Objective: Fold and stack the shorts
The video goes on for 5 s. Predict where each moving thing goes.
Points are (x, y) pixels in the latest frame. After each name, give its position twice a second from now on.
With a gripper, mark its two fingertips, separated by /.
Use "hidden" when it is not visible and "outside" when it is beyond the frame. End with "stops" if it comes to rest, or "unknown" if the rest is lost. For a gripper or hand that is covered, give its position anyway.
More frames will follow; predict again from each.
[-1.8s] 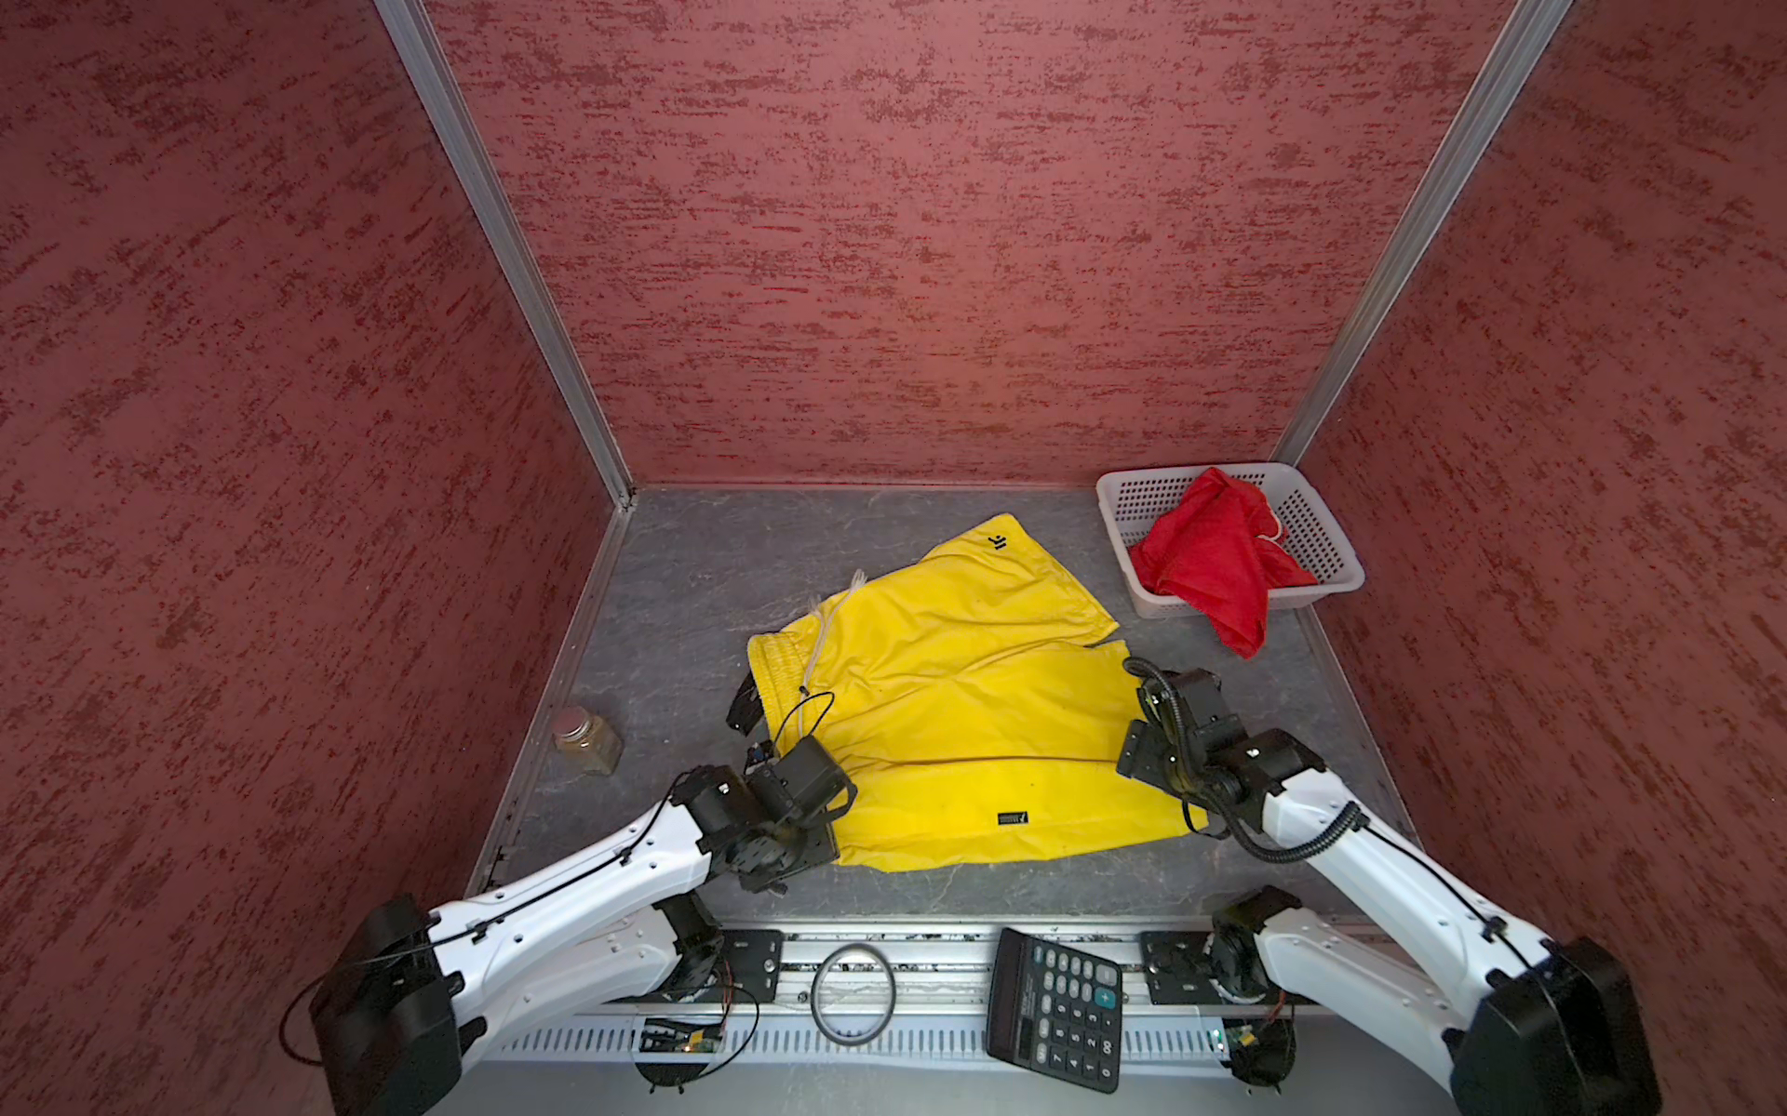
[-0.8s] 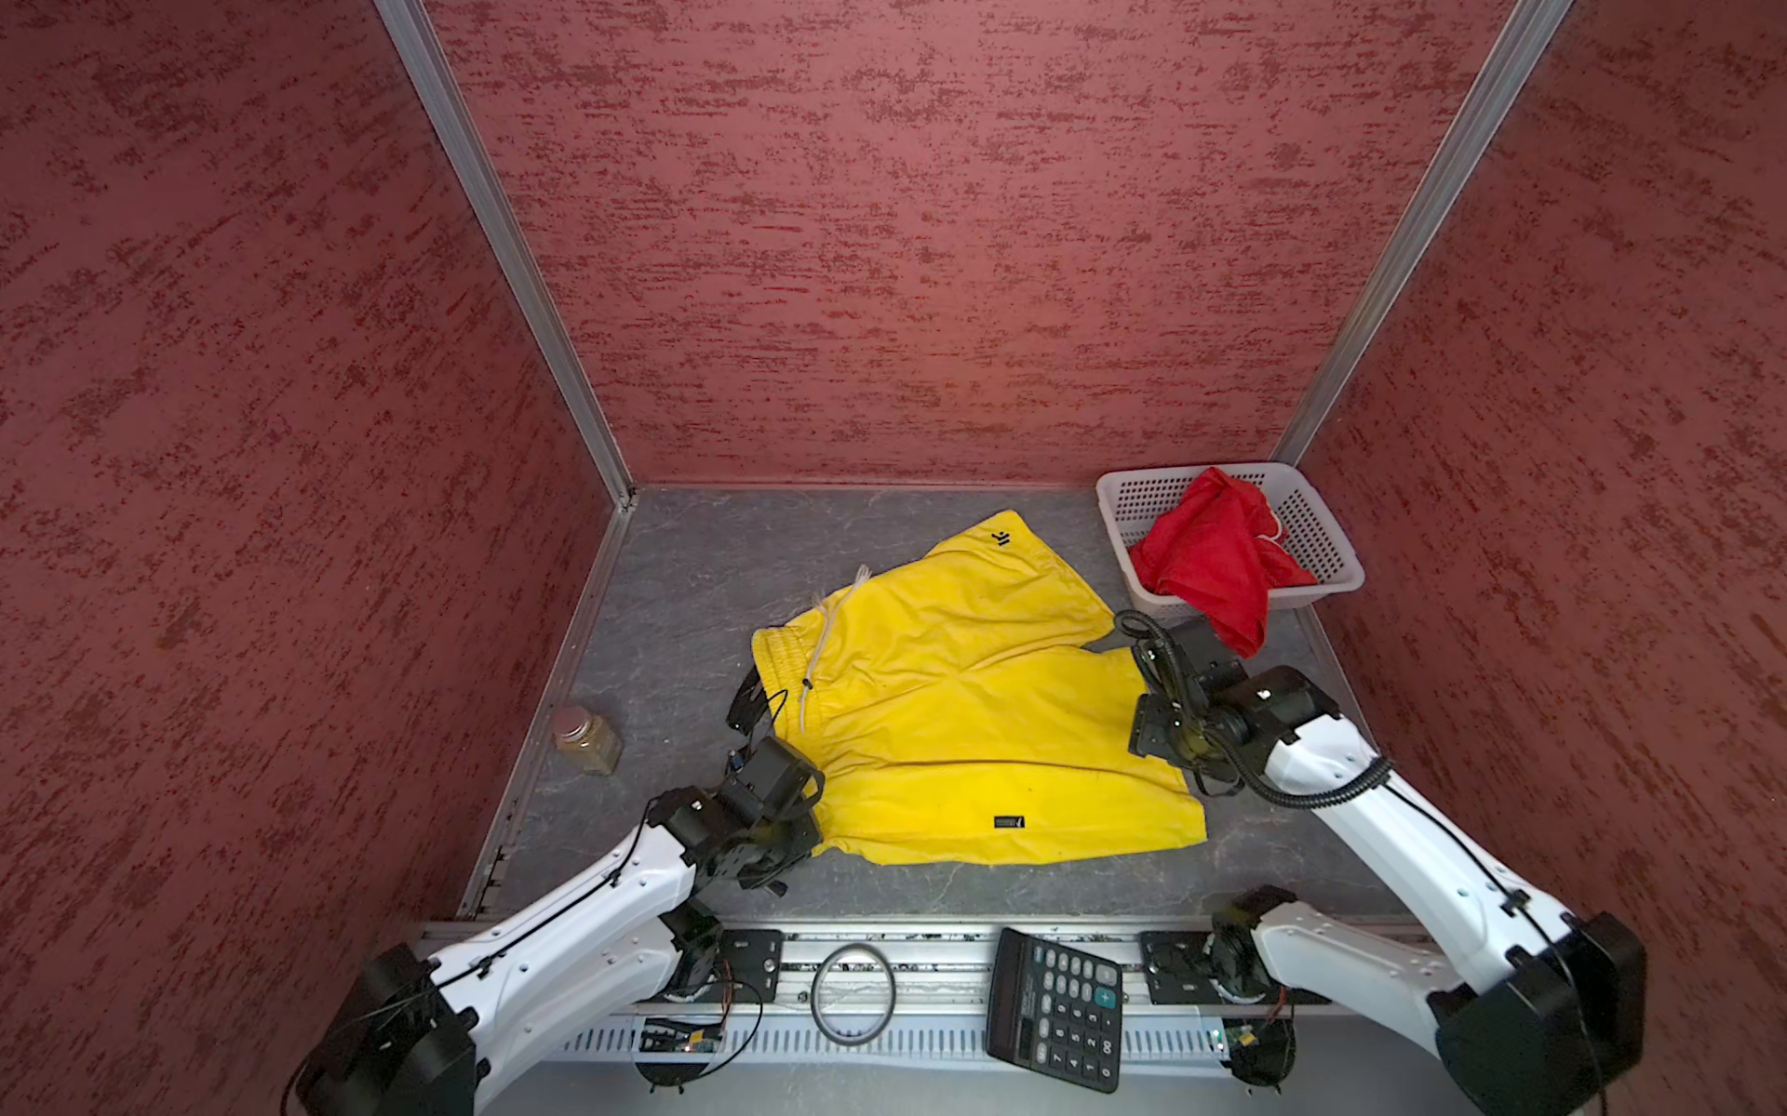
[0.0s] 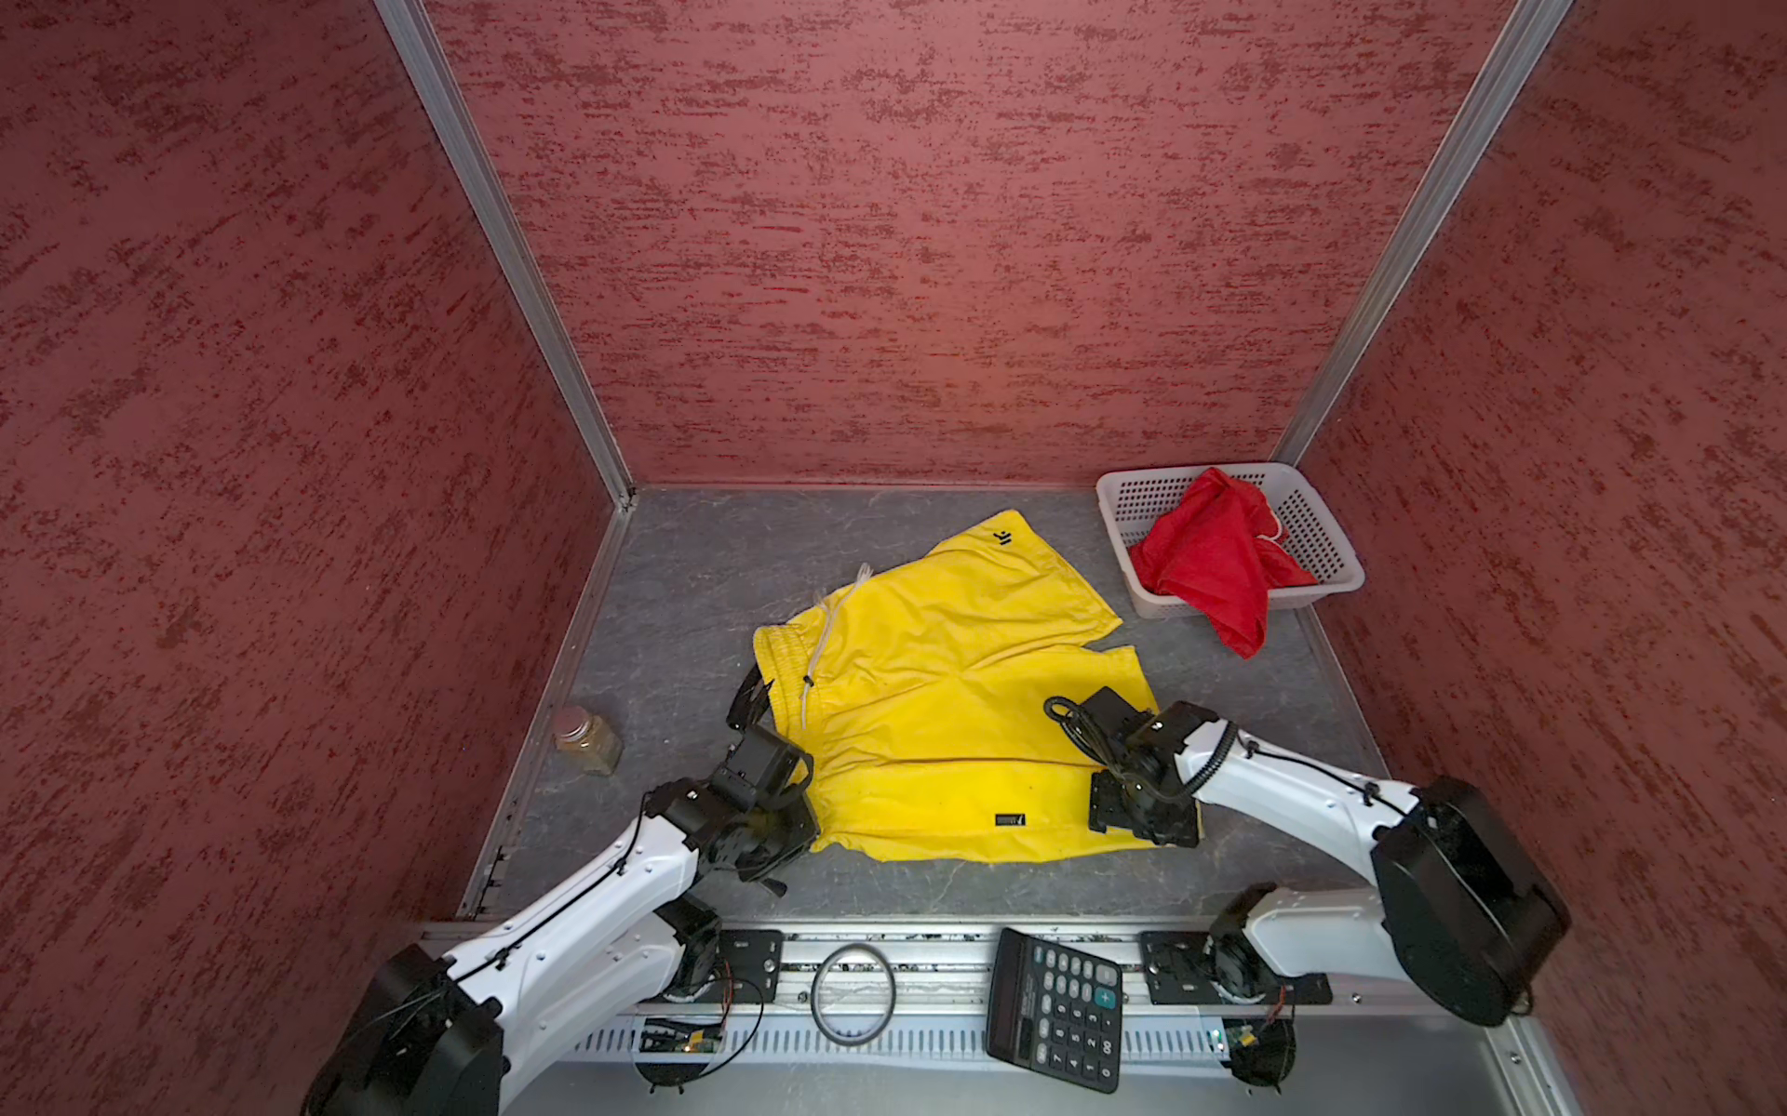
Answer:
yellow shorts: (972, 706) (972, 706) (972, 706) (969, 706) (960, 701) (953, 687) (955, 667) (962, 650) (963, 636) (958, 631) (948, 628)
robot's left gripper: (808, 844)/(810, 842) (810, 841)/(812, 840) (807, 844)/(809, 842) (807, 843)/(809, 842) (799, 845)/(801, 844) (790, 819)/(792, 817) (791, 786)/(793, 784) (789, 715)/(790, 713) (775, 654)/(776, 652) stops
robot's right gripper: (1105, 826)/(1164, 834) (1138, 810)/(1139, 810) (1147, 778)/(1221, 811) (1159, 808)/(1187, 823) (1180, 773)/(1181, 773) (1188, 718)/(1189, 718) (1174, 632)/(1174, 632) (1145, 549)/(1145, 550) (1097, 509)/(1097, 509) (1061, 505)/(1061, 505) (1033, 495)/(1034, 495)

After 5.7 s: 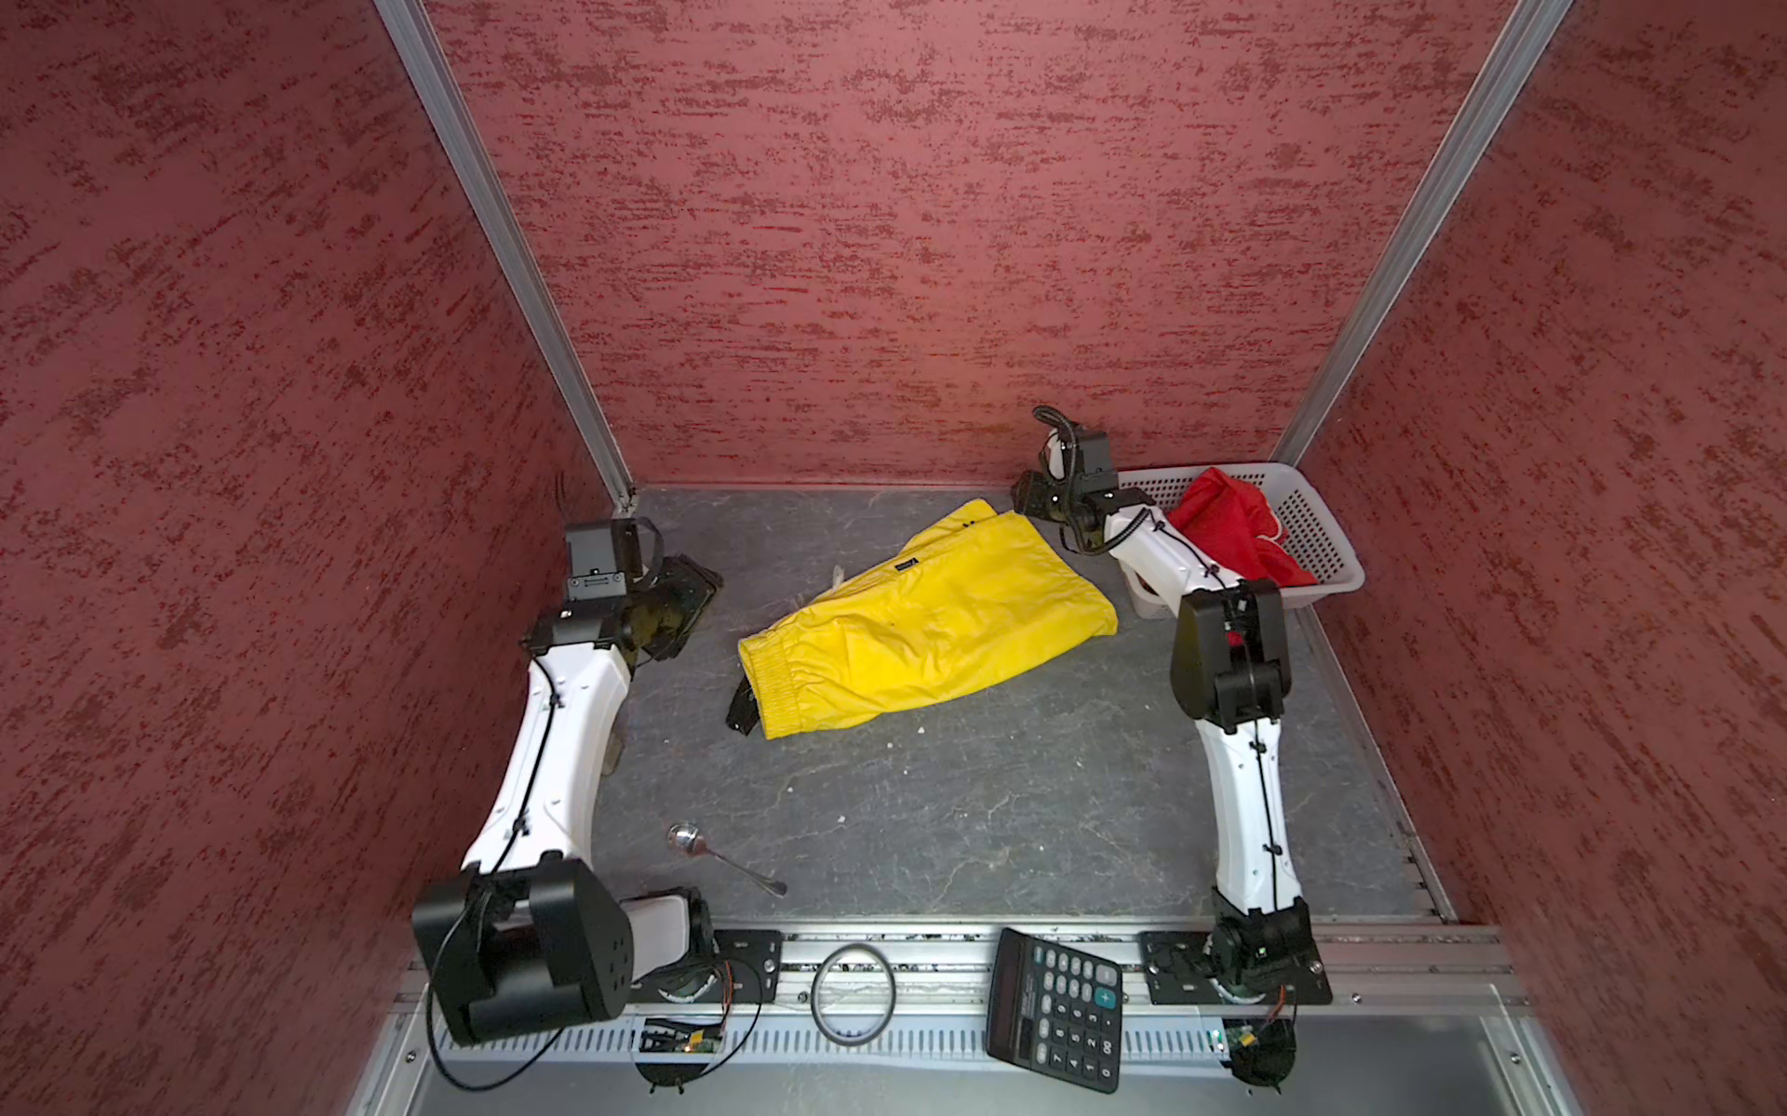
yellow shorts: (935, 625) (935, 625) (935, 628) (954, 642) (973, 656) (991, 670) (991, 670) (989, 668) (980, 664) stops
robot's left gripper: (694, 616)/(719, 579) (773, 652)/(814, 620) (822, 648)/(865, 620) (877, 605)/(906, 590) (965, 570)/(1011, 576) (966, 590)/(1011, 605) (960, 596)/(1000, 607) (979, 604)/(980, 604) (964, 600)/(965, 600) stops
robot's right gripper: (1015, 488)/(1043, 494) (1055, 584)/(1087, 590) (1072, 639)/(1101, 646) (1101, 694)/(1135, 706) (1069, 561)/(1094, 566) (1083, 570)/(1111, 573) (1072, 580)/(1098, 586) (1064, 585)/(1087, 592) (1058, 582)/(1093, 592) (1052, 561)/(1077, 568) (1060, 562)/(1061, 562)

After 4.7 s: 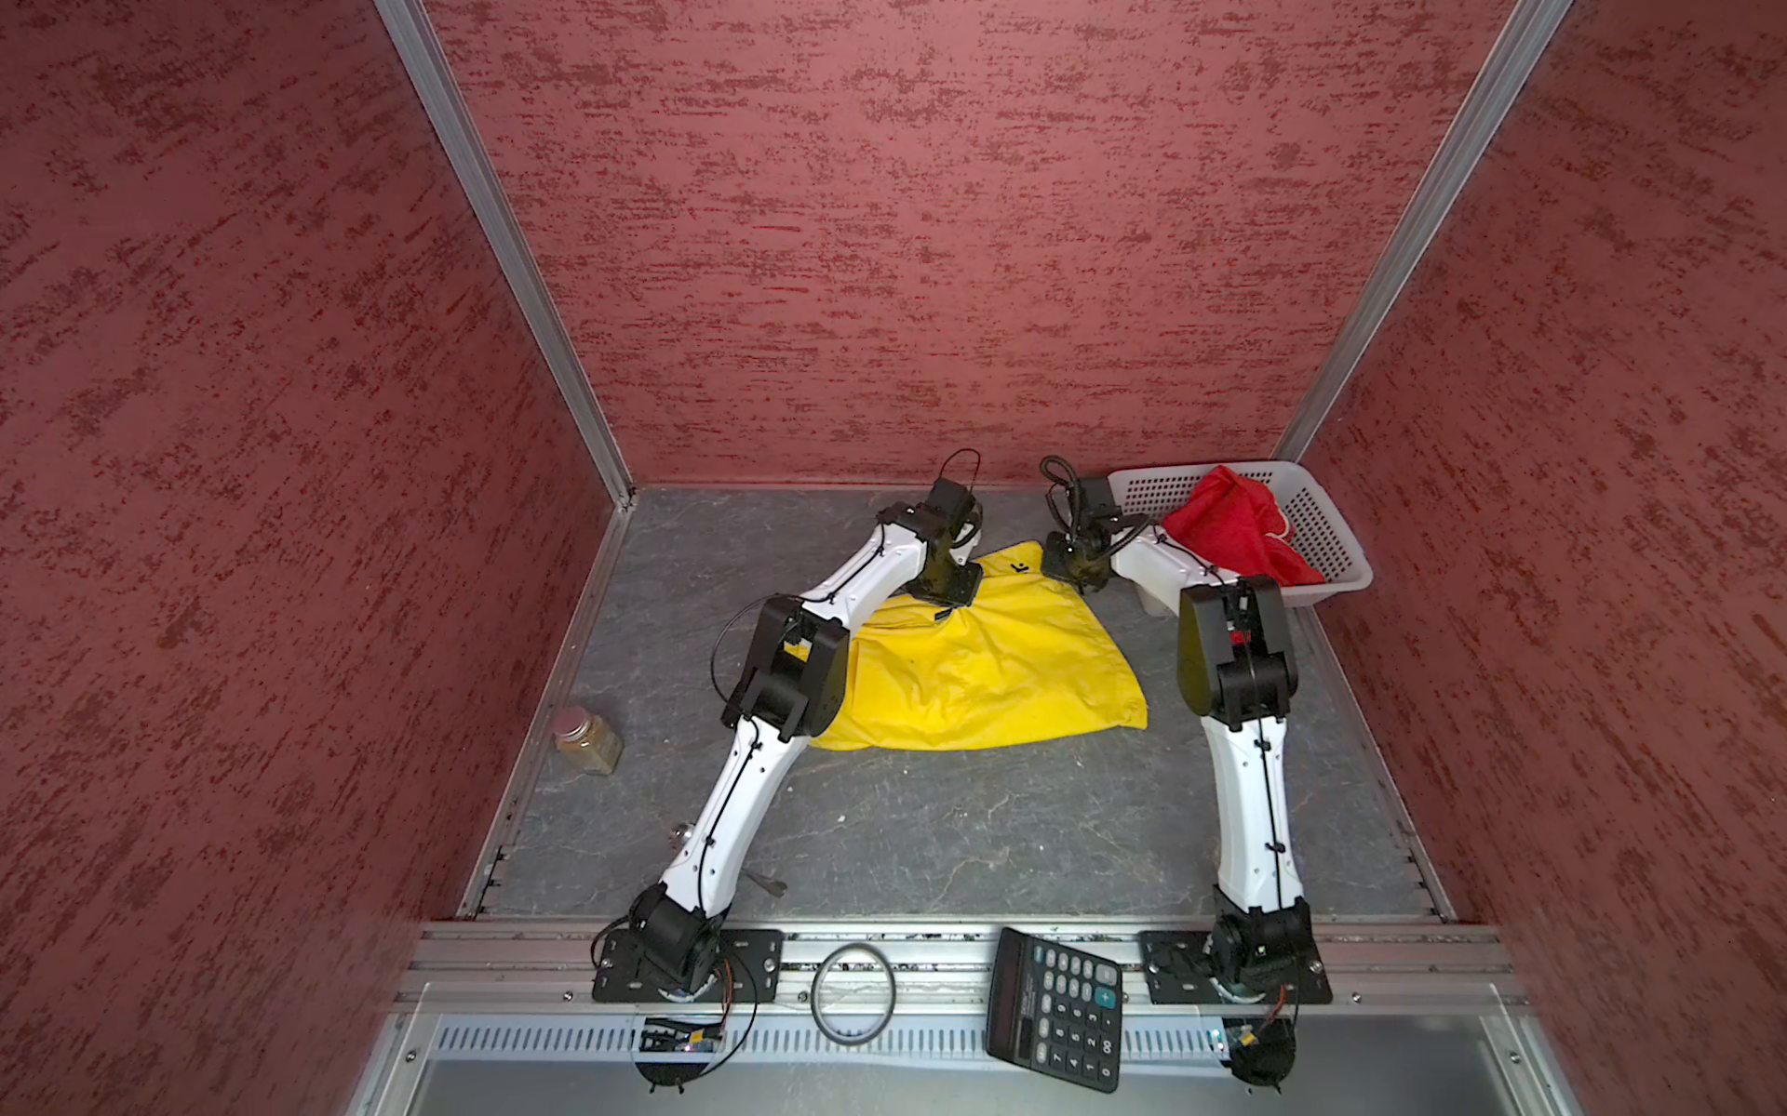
yellow shorts: (980, 661) (980, 649) (978, 647) (977, 647) (977, 647) (977, 644) (958, 625) (949, 619) (944, 619) (938, 622) (952, 664)
robot's left gripper: (962, 601)/(963, 602) (964, 592)/(966, 592) (967, 579)/(969, 579) (966, 579)/(969, 580) (964, 581)/(967, 582) (964, 579)/(967, 580) (941, 535)/(943, 535) (877, 552)/(906, 548) (858, 563)/(901, 561) (794, 638)/(856, 629) (748, 667)/(810, 647)
robot's right gripper: (1057, 567)/(1063, 569) (1064, 539)/(1065, 539) (1067, 534)/(1070, 535) (1037, 546)/(1065, 556) (1036, 572)/(1036, 572) (1055, 520)/(1056, 520) (1039, 512)/(1039, 512) (1035, 493)/(1058, 502) (1008, 530)/(1034, 536) (1012, 613)/(1040, 618) (1013, 692)/(1045, 697)

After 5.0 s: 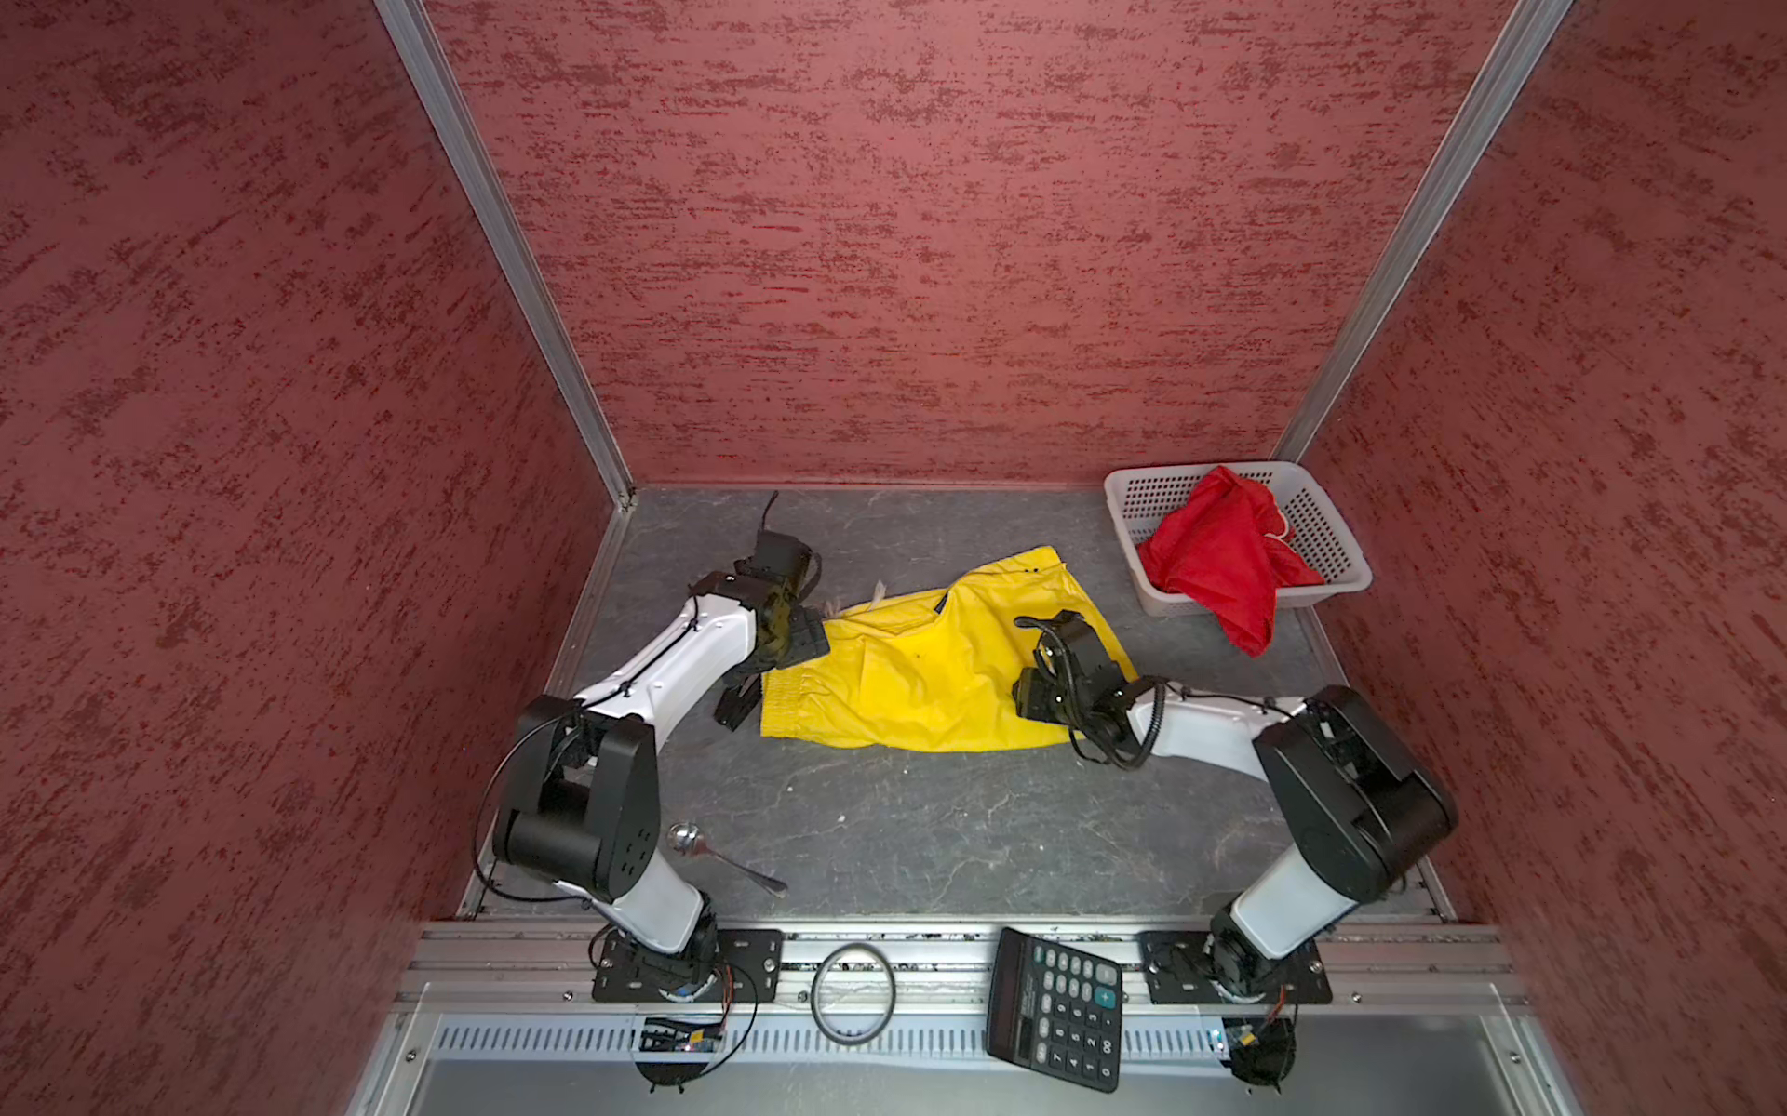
robot's left gripper: (748, 667)/(810, 647) (751, 654)/(814, 633) (751, 657)/(808, 638) (759, 653)/(796, 641) (759, 655)/(796, 642) (759, 656)/(796, 644) (759, 656)/(797, 644) (760, 662)/(797, 650) (779, 655)/(782, 654) (776, 646)/(781, 644) (771, 636)/(776, 634)
robot's right gripper: (1013, 692)/(1045, 697) (1062, 580)/(1097, 587) (1057, 598)/(1081, 603) (1077, 565)/(1083, 567) (1052, 583)/(1072, 589) (1067, 571)/(1068, 572) (1062, 507)/(1066, 508) (1041, 535)/(1064, 543) (1053, 572)/(1054, 572) (1072, 545)/(1073, 545) (1105, 519)/(1105, 520)

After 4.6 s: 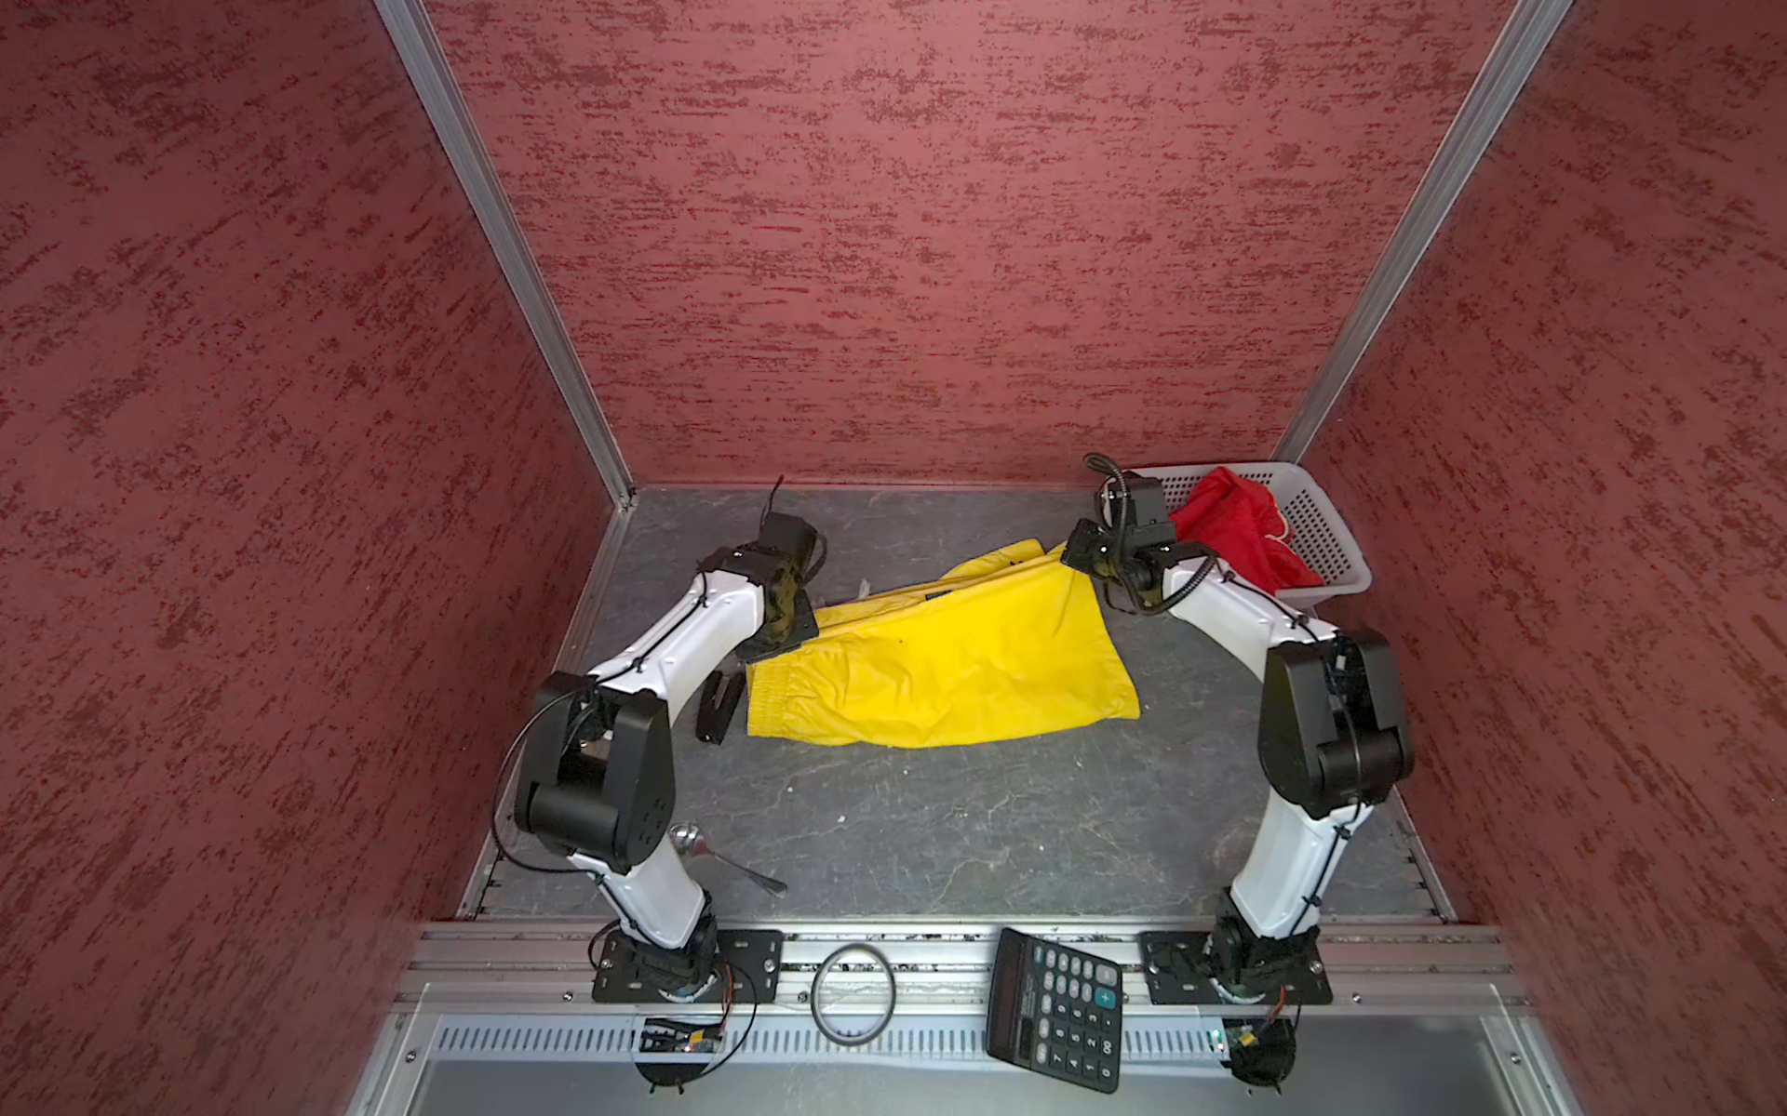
yellow shorts: (958, 656) (963, 636) (963, 623) (952, 622) (941, 633) stops
robot's left gripper: (774, 644)/(780, 642) (771, 635)/(776, 633) (764, 617)/(770, 614) (761, 613)/(767, 610) (751, 644)/(777, 631) (718, 656)/(768, 629) (737, 635)/(785, 610) (747, 660)/(789, 639) (743, 657)/(789, 633) (718, 592)/(778, 552) (648, 670)/(703, 614)
robot's right gripper: (1077, 544)/(1078, 545) (1113, 517)/(1113, 518) (1126, 505)/(1127, 506) (1086, 488)/(1087, 488) (1044, 517)/(1049, 520) (1047, 523)/(1071, 533) (1028, 537)/(1047, 545) (1034, 549)/(1035, 549) (1047, 510)/(1065, 515) (914, 545)/(975, 523) (790, 675)/(834, 629)

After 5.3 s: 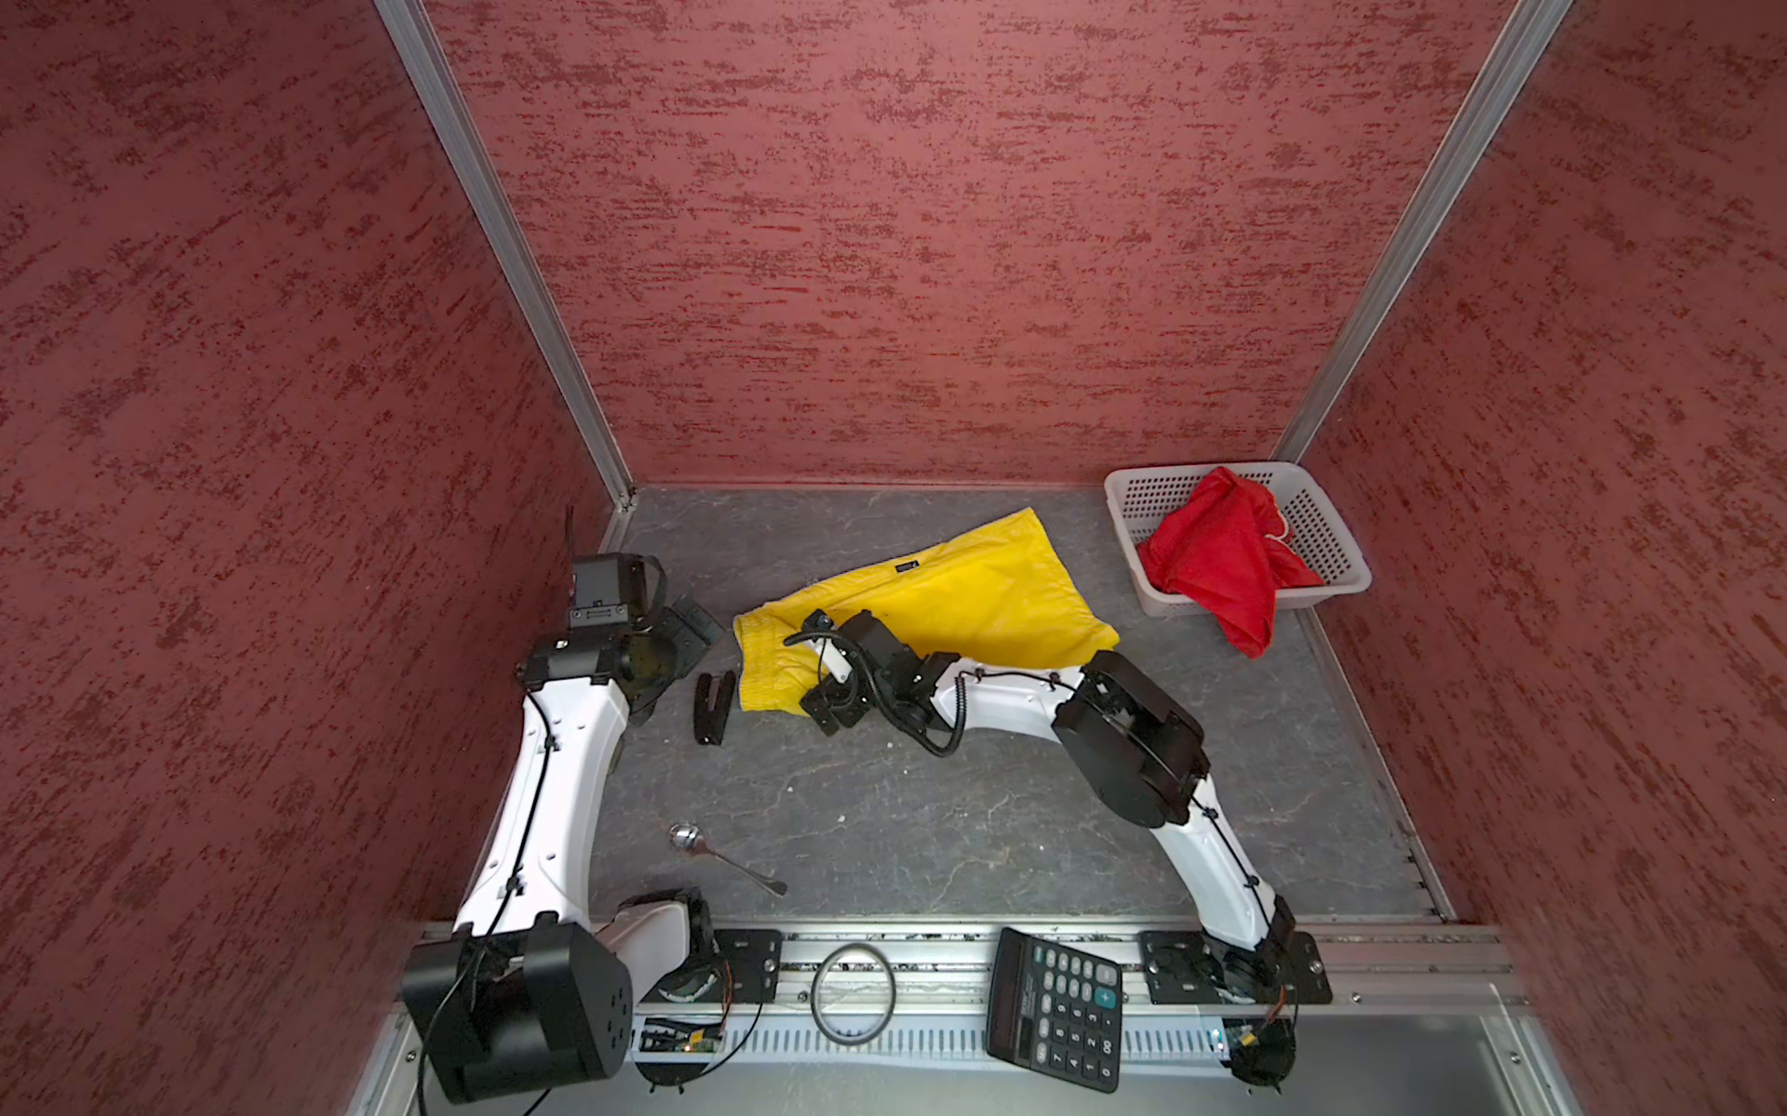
yellow shorts: (935, 619) (944, 618) (952, 617) (957, 617) (985, 617) (998, 617) (1004, 620) (985, 630) (913, 644) (870, 655) (859, 663)
robot's left gripper: (657, 687)/(710, 630) (665, 688)/(718, 632) (651, 700)/(699, 641) (685, 714)/(729, 657) (761, 701)/(801, 648) (812, 692)/(847, 639) (834, 682)/(853, 653) (823, 669)/(828, 661) (765, 654)/(771, 647) (723, 628)/(730, 621) (713, 628)/(723, 621)
robot's right gripper: (808, 699)/(851, 658) (842, 695)/(887, 650) (778, 738)/(809, 679) (786, 705)/(789, 700) (819, 674)/(823, 670) (822, 667)/(826, 663) (824, 684)/(837, 672) (895, 675)/(914, 665) (917, 665)/(917, 665) (883, 687)/(883, 687) (970, 652)/(971, 652)

